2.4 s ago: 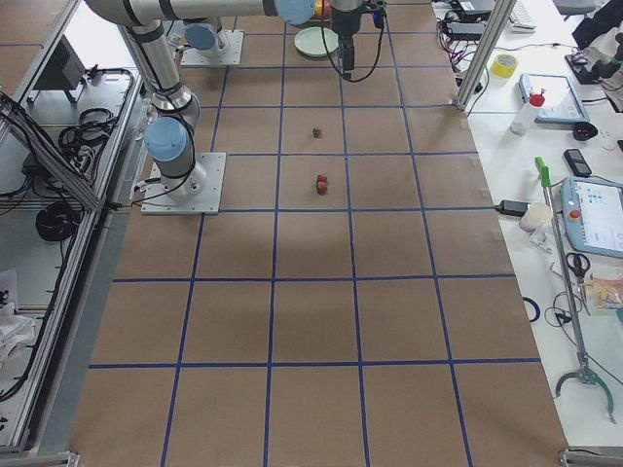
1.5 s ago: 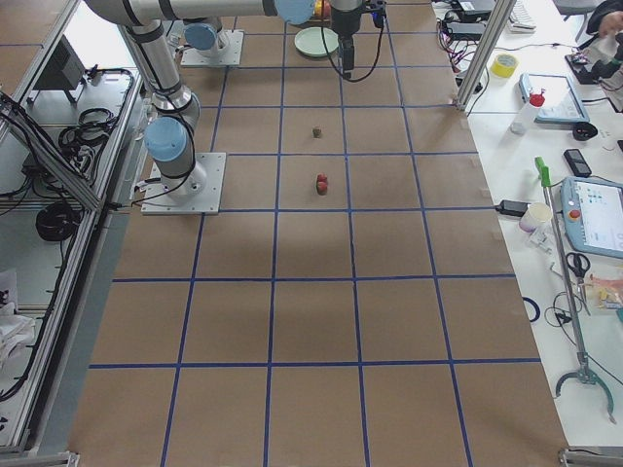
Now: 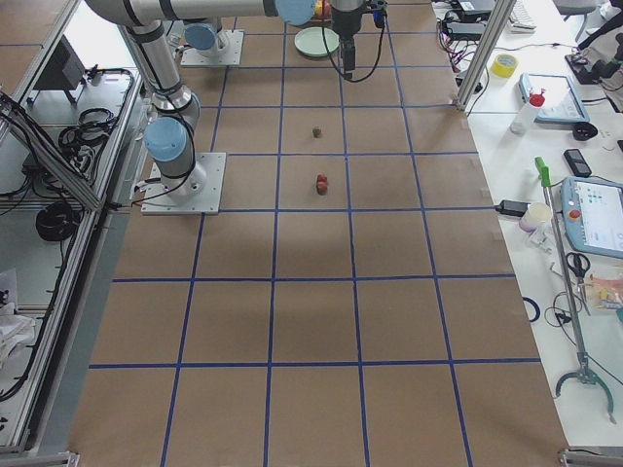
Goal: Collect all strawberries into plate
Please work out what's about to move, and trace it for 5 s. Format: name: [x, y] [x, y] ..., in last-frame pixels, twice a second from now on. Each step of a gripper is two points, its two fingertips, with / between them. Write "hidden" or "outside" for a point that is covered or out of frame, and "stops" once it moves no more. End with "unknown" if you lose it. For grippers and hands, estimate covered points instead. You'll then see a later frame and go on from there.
robot's right gripper: [345, 59]/[348, 78] [345, 59]/[349, 78] [346, 59]/[349, 78] [345, 59]/[349, 78] [346, 59]/[349, 78] [345, 60]/[348, 79] [340, 67]/[343, 86] [336, 80]/[340, 98] [327, 108]/[329, 126] [317, 121]/[319, 138] [317, 126]/[318, 140]

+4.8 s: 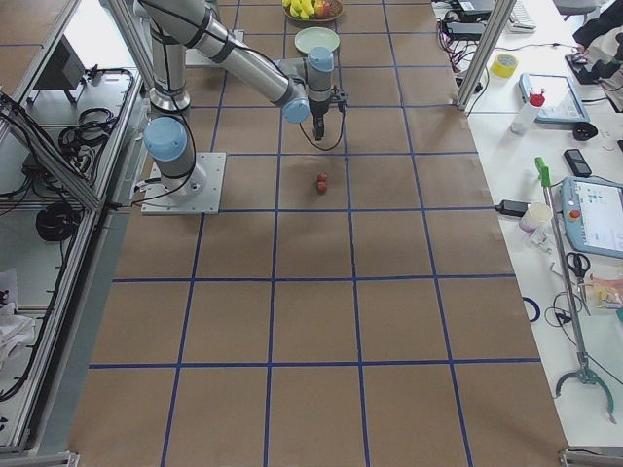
dark red strawberry: [316, 131] [317, 131] [323, 120] [320, 99] [312, 87] [312, 89] hidden hidden hidden hidden hidden
robot's left gripper: outside outside outside outside outside outside outside [324, 12]/[330, 24] [319, 39]/[327, 50] [312, 72]/[321, 82] [307, 84]/[316, 94]
robot's right gripper: [316, 124]/[318, 140] [317, 129]/[319, 137] [322, 124]/[323, 131] [322, 87]/[322, 93] [313, 85]/[311, 91] [318, 77]/[315, 90] [337, 98]/[334, 114] [337, 145]/[338, 163] [326, 164]/[326, 183] stops

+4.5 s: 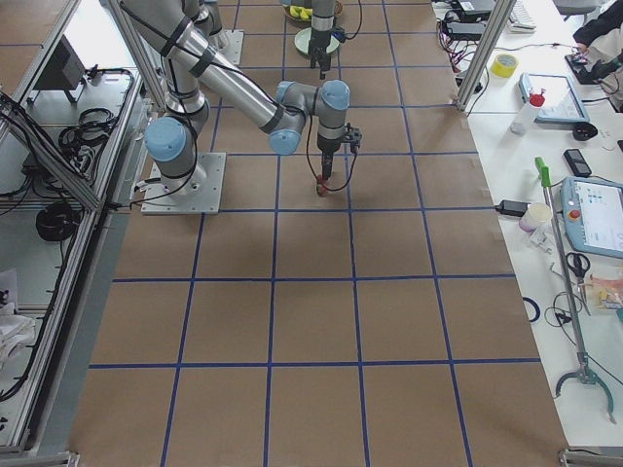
dark red strawberry: hidden hidden [313, 88] [326, 71] [327, 48] [327, 27] hidden hidden hidden hidden hidden
red strawberry: [322, 179] [322, 179] [322, 179] [322, 179] [323, 177] [323, 172] [325, 128] [327, 92] [324, 89] [322, 87] [320, 86]
robot's left gripper: [312, 71]/[321, 81] [307, 84]/[316, 94] [310, 90]/[313, 94] [324, 71]/[327, 75] [331, 39]/[333, 43] [323, 29]/[325, 33] [318, 31]/[319, 35] [317, 32]/[319, 36] [320, 23]/[323, 33] [331, 1]/[335, 13] outside
robot's right gripper: [326, 160]/[325, 179] [325, 162]/[324, 181] [322, 164]/[322, 182] [322, 169]/[321, 181] [322, 173]/[321, 182] [326, 170]/[326, 177] [337, 122]/[337, 128] [327, 87]/[325, 92] [320, 83]/[318, 88] [321, 77]/[318, 87] [333, 90]/[329, 106]

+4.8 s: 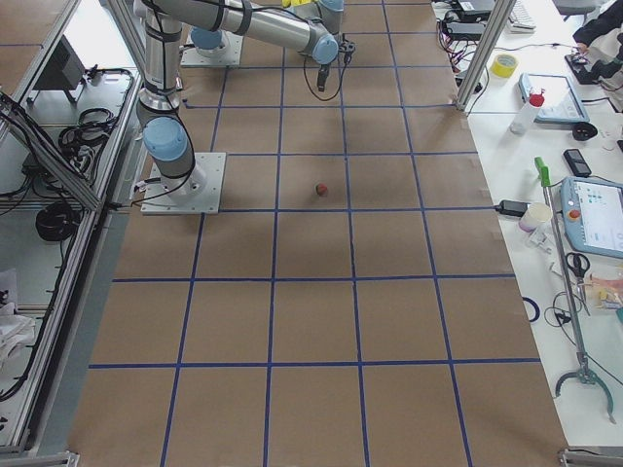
red strawberry: [321, 189] [321, 189] [321, 189] [321, 189] [321, 189] [321, 189] [321, 189] [323, 159] [326, 118] [319, 104] [310, 95]
robot's left gripper: outside/[338, 0] outside outside outside outside outside outside stops
robot's right gripper: [326, 76]/[321, 91] [337, 116]/[335, 132] [328, 159]/[327, 178] [323, 171]/[327, 190] [320, 178]/[327, 198] [320, 183]/[324, 196] [322, 187]/[324, 194] [330, 175]/[331, 182] [329, 117]/[329, 123] [316, 92]/[315, 98] [311, 91]/[310, 96]

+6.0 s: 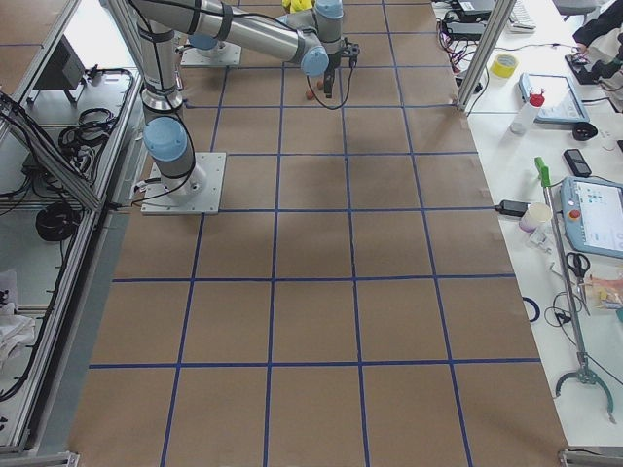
robot's left gripper: outside/[322, 3] [321, 13]/[325, 24] [318, 43]/[326, 54] [317, 61]/[326, 73] [318, 72]/[327, 84] [317, 77]/[325, 88] [317, 83]/[321, 89] [326, 73]/[329, 78] [331, 41]/[333, 47] [324, 26]/[326, 32] [318, 30]/[319, 36]
robot's right gripper: [332, 80]/[329, 98] [354, 71]/[354, 92] [348, 52]/[353, 72] [340, 55]/[345, 74] [337, 53]/[342, 72] [336, 52]/[341, 72] [332, 55]/[336, 75] [328, 55]/[332, 74] [331, 55]/[335, 73] stops

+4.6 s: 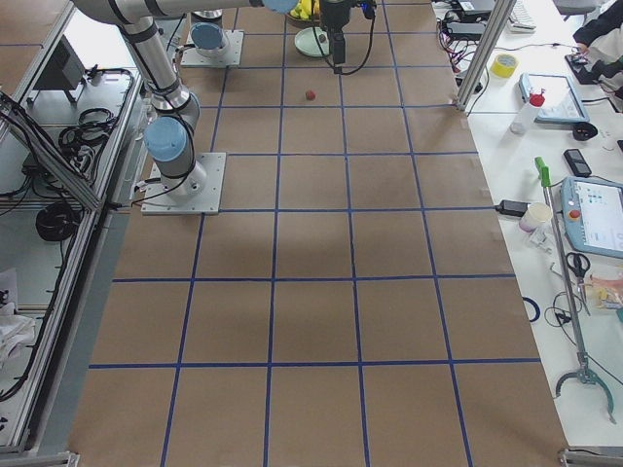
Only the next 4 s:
red strawberry: [310, 94] [310, 94] [310, 94] [310, 94] [310, 94] [310, 94] [310, 94] [318, 73] [326, 53]
robot's left gripper: [322, 27]/[323, 33] [318, 30]/[319, 36] [321, 27]/[324, 40] [325, 45]/[332, 55] [318, 72]/[326, 82] [313, 85]/[321, 96] [312, 94]/[315, 99] [317, 90]/[319, 93] [332, 58]/[333, 61]

